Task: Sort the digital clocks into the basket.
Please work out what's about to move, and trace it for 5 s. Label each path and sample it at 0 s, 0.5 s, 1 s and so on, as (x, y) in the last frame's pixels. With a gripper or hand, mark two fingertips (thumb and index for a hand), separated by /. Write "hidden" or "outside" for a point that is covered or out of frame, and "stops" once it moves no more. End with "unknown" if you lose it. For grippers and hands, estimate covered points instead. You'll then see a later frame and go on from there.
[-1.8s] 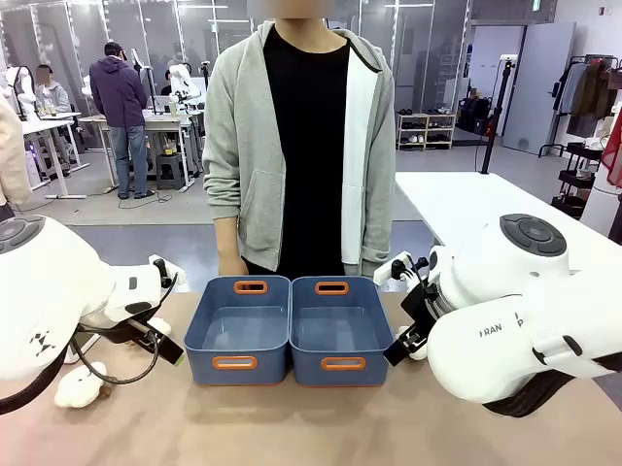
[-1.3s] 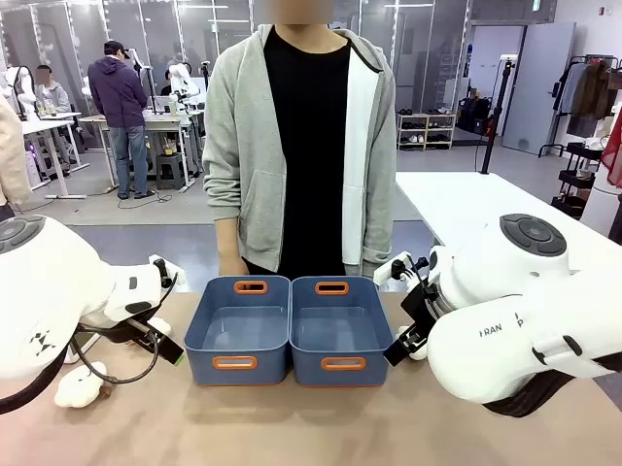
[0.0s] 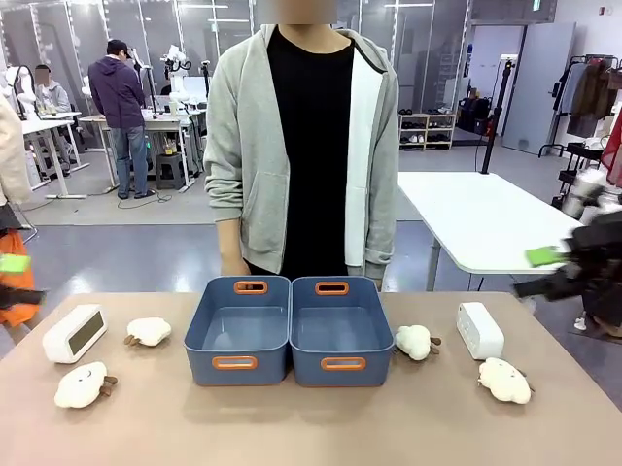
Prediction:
white cloud plush toy: (148, 331) (148, 331) (148, 331) (153, 332) (173, 332) (214, 332) (247, 332) (246, 330) stops
hand on the left: (249, 282)/(242, 292) (238, 278)/(229, 291) (196, 283)/(187, 298) (177, 304)/(166, 320) (186, 319)/(175, 336) (226, 319)/(217, 339) (255, 317)/(248, 338) (239, 308)/(231, 325) (222, 299)/(214, 312) (231, 290)/(223, 302) (257, 281)/(248, 293)
hand on the right: (369, 290)/(373, 300) outside (359, 285)/(363, 296) (354, 282)/(357, 293) (357, 278)/(359, 290) (373, 278)/(371, 290) (385, 277)/(380, 289) (380, 275)/(376, 287) (375, 273)/(373, 284) (377, 276)/(377, 287) (384, 282)/(385, 292)
robot's left gripper: (33, 270)/(52, 296) outside outside outside stops
robot's right gripper: (507, 291)/(520, 260) outside outside outside outside outside outside (560, 308)/(533, 297) (511, 305)/(474, 304) (508, 324)/(470, 324) (482, 331)/(480, 331)

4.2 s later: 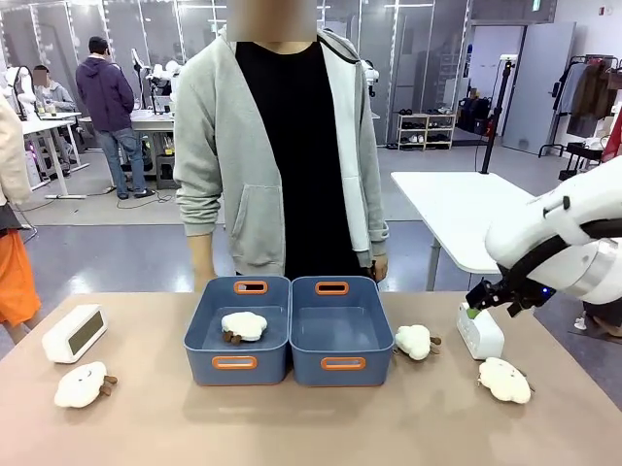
white digital clock: (480, 330) (478, 330) (476, 331) (475, 324) (442, 294) (415, 324) (490, 333) (538, 331) (471, 290) (379, 282) (357, 297)
white cloud plush toy: (415, 342) (415, 342) (415, 342) (415, 342) (415, 342) hidden hidden (246, 312) (238, 347) (241, 343) (241, 343)
hand on the left: (216, 295)/(207, 307) (241, 286)/(233, 298) (267, 277)/(259, 290) (282, 272)/(273, 282) (283, 267)/(275, 277) (283, 267)/(275, 277) (270, 265)/(262, 276) (258, 264)/(251, 275) (247, 267)/(243, 276) (236, 279)/(230, 290) (233, 290)/(225, 301)
hand on the right: (373, 272)/(371, 283) (380, 278)/(380, 289) (386, 285)/(389, 294) (380, 275)/(380, 287) (391, 310)/(398, 325) (399, 335)/(409, 349) (305, 319)/(320, 331) (227, 309)/(242, 323) (227, 300)/(226, 328) (266, 236)/(264, 249) outside
robot's right gripper: (509, 314)/(470, 313) (504, 323)/(470, 324) (489, 336)/(464, 337) (485, 329)/(465, 329) (452, 301)/(433, 302) (428, 325)/(412, 332) (551, 339)/(565, 352) (553, 340)/(565, 350) (480, 286)/(474, 291) (391, 291)/(376, 297) (363, 309)/(348, 316)

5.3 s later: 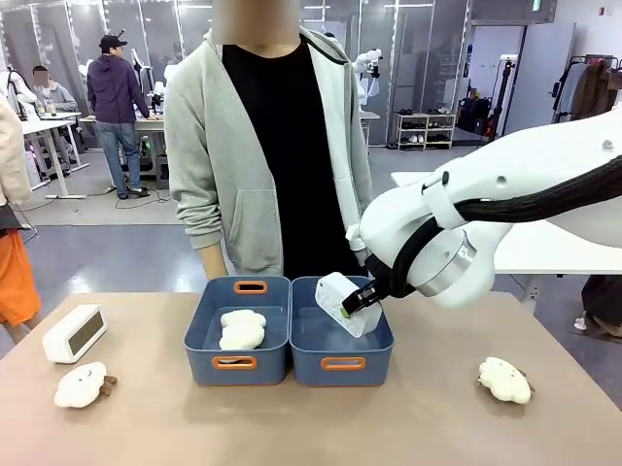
white digital clock: (348, 305) (350, 332) stops
white cloud plush toy: (83, 385) (83, 385) (83, 385) (83, 385) (83, 385) (83, 385) (83, 385) (92, 380) (101, 375) (119, 362) (160, 310)
hand on the left: (231, 294)/(224, 306) (235, 287)/(228, 299) (260, 279)/(254, 290) (281, 275)/(273, 286) (248, 275)/(242, 289) (214, 275)/(211, 291) (181, 276)/(180, 293) (162, 305)/(157, 325) (143, 335)/(135, 356) (136, 350)/(124, 373) (171, 301)/(158, 321)
hand on the right: outside outside outside outside outside outside (339, 283)/(342, 294) (341, 282)/(344, 293) (343, 280)/(346, 291) (347, 280)/(350, 292) (367, 287)/(369, 297)
robot's right gripper: (359, 309)/(344, 315) (371, 318)/(342, 330) (373, 310)/(344, 322) (373, 314)/(344, 325) (372, 313)/(344, 325) (366, 284)/(338, 288) (464, 282)/(465, 249) outside outside outside outside

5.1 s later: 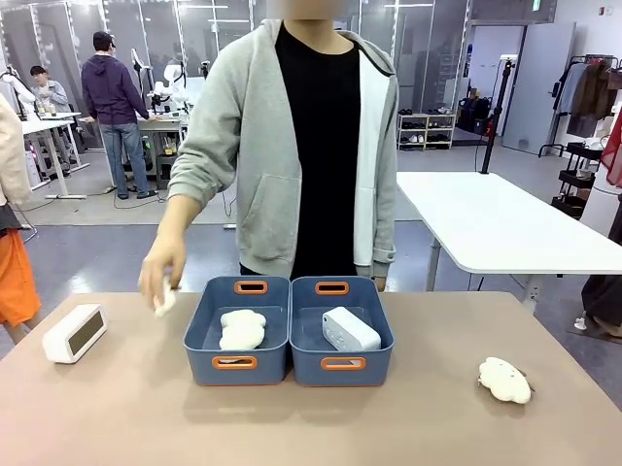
white digital clock: (75, 333) (75, 333) (75, 333) (75, 333) (75, 333) (75, 333) (75, 333) (76, 334) (76, 327) (52, 278) (119, 254)
white cloud plush toy: (163, 296) (242, 309) (259, 319) (270, 321) stops
white cloud plush toy: (505, 380) (505, 380) (505, 380) (505, 380) (505, 380) (505, 380) (505, 380) (505, 380) (505, 380) (485, 370) (347, 266)
hand on the left: (175, 286)/(160, 305) (255, 296)/(240, 303) (277, 299)/(271, 314) (255, 286)/(249, 299) (222, 291)/(215, 303) (229, 288)/(222, 301) (252, 280)/(245, 292) (264, 275)/(255, 289) (272, 271)/(264, 282) (278, 268)/(270, 278) (268, 270)/(259, 282)
hand on the right: (373, 286)/(374, 296) (396, 285)/(392, 295) (399, 280)/(395, 291) (378, 278)/(377, 288) (367, 275)/(368, 286) (365, 277)/(368, 287) (377, 265)/(380, 277) (434, 301)/(449, 310) (463, 352)/(500, 362) (466, 364)/(481, 368) (339, 242)/(348, 266)
robot's left gripper: outside outside outside outside (8, 308)/outside (68, 312)/(33, 306) (84, 330)/(51, 325) (77, 348)/(72, 347) (83, 345)/(66, 343) (55, 294)/(46, 296) (122, 273)/(122, 273)

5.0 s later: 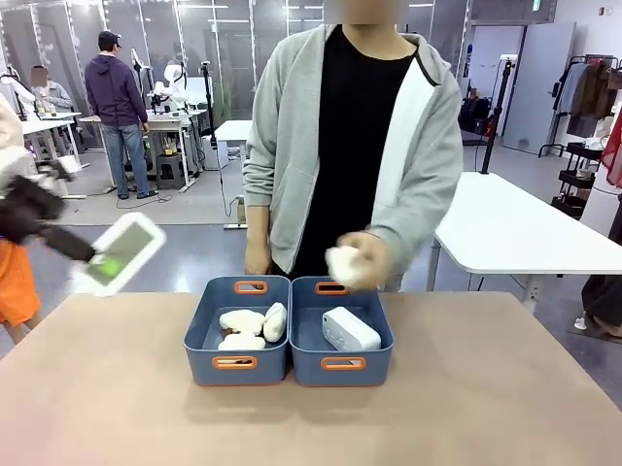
white digital clock: (119, 254) (55, 182) hidden (12, 198) (199, 221) (256, 251) (312, 282) (315, 299) (318, 317) (321, 323) (324, 329)
white cloud plush toy: (347, 266) (230, 269) (235, 336) (240, 324) stops
hand on the left: (268, 270)/(259, 282) (249, 264)/(241, 276) (242, 269)/(235, 275) (258, 274)/(250, 286) (281, 278)/(273, 289) (266, 280)/(259, 291) (251, 282)/(244, 293) outside outside outside outside
hand on the right: (339, 242)/(348, 266) (236, 242)/(224, 268) (224, 320)/(215, 339) (322, 234)/(320, 251) (402, 276)/(399, 283) outside outside outside (396, 292)/(398, 303) (384, 290)/(387, 301) (372, 288)/(375, 299)
robot's left gripper: (122, 273)/(122, 273) (72, 206)/(70, 209) outside (7, 221)/(4, 223) (189, 241)/(183, 234) (283, 289)/(275, 276) (312, 300)/(300, 288) (320, 313)/(304, 304) (329, 316)/(299, 301) stops

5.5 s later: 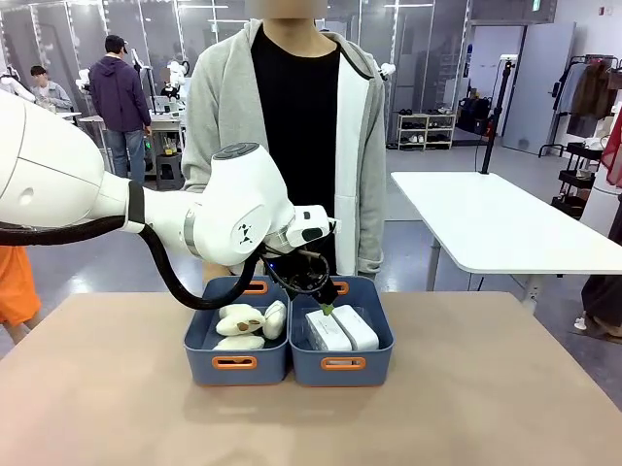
hand on the left: (230, 282)/(223, 296) (232, 282)/(224, 296) (234, 282)/(226, 295) (236, 282)/(228, 295) (237, 281)/(230, 294) (239, 281)/(232, 294) (241, 281)/(234, 293) (243, 280)/(235, 293) (244, 280)/(237, 292) stops
hand on the right: (360, 286)/(363, 297) (361, 287)/(365, 298) (362, 288)/(366, 298) (364, 288)/(367, 299) (365, 289)/(368, 299) (366, 289)/(369, 300) (368, 290)/(370, 301) (369, 290)/(372, 301) stops
robot's left gripper: (329, 312)/(298, 298) (338, 300)/(306, 291) (340, 298)/(308, 290) (341, 297)/(309, 290) (329, 273)/(298, 281) (326, 270)/(295, 280) (325, 268)/(294, 280) (321, 259)/(292, 277) (321, 259)/(292, 277) (319, 249)/(292, 271) (321, 260)/(293, 278)

